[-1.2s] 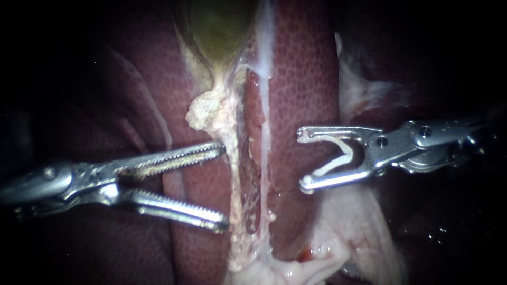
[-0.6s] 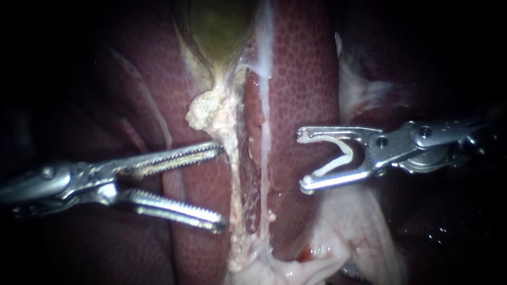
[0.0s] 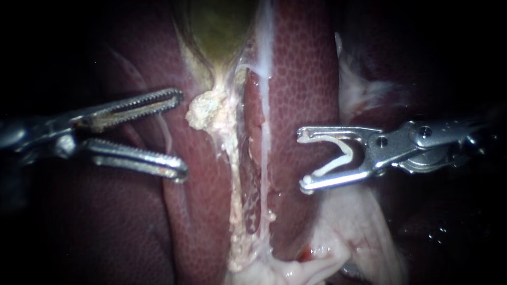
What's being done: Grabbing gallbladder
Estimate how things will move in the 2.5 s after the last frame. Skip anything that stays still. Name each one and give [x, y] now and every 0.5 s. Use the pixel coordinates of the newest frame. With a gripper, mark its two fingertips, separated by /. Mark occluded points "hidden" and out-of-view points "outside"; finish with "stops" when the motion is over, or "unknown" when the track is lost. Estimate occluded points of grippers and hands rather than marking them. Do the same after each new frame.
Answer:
green gallbladder with pale neck: [217, 52] [217, 52] [219, 51] [220, 51] [216, 48] [210, 44]
left gripper: [181, 95]/[185, 173] [189, 77]/[195, 150] [215, 96]/[218, 134] [221, 108]/[222, 118] [202, 95]/[204, 102] [176, 74]/[178, 81]

